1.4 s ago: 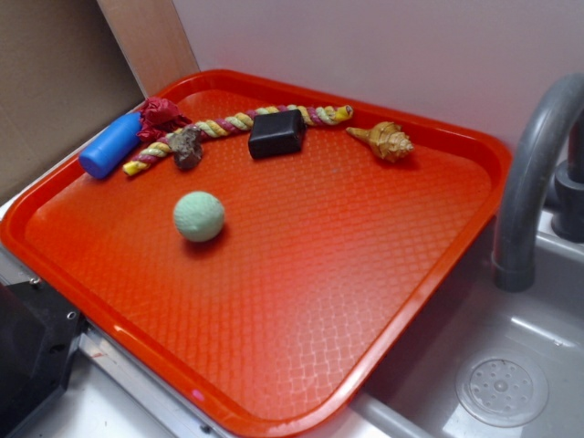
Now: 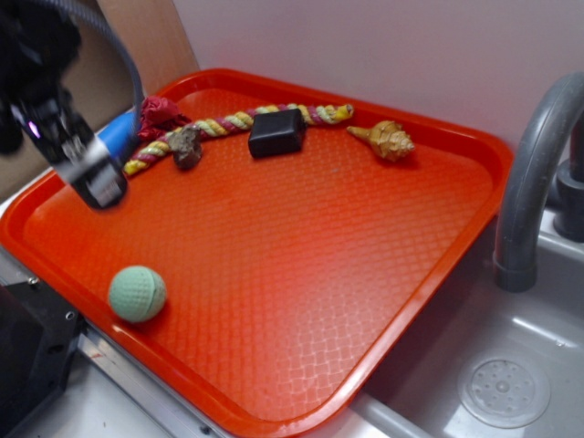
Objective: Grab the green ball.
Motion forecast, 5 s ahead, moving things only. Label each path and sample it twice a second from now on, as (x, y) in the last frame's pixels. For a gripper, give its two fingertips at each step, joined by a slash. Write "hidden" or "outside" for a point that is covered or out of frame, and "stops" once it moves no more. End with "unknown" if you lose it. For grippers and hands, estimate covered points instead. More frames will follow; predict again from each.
green ball: (137, 294) (131, 295) (117, 290) (128, 261) (115, 249) (91, 246) (67, 243) (55, 236) (47, 232) (45, 231) (41, 220)
black robot gripper: (109, 199)/(14, 148) (157, 307)/(84, 266) (148, 305)/(89, 265) (142, 183)/(95, 157) (132, 182)/(86, 152) (118, 226)/(69, 185) (104, 269)/(53, 217) (89, 257)/(45, 212) (78, 250)/(40, 209) (76, 248)/(36, 209) (75, 235)/(27, 193)

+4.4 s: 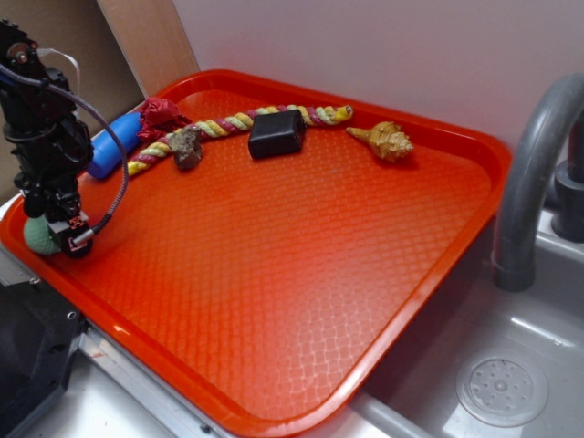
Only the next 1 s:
green ball: (46, 234) (42, 222) (47, 167)
black robot gripper: (77, 251)/(38, 212) (75, 238)/(29, 196) (85, 177)/(26, 136)

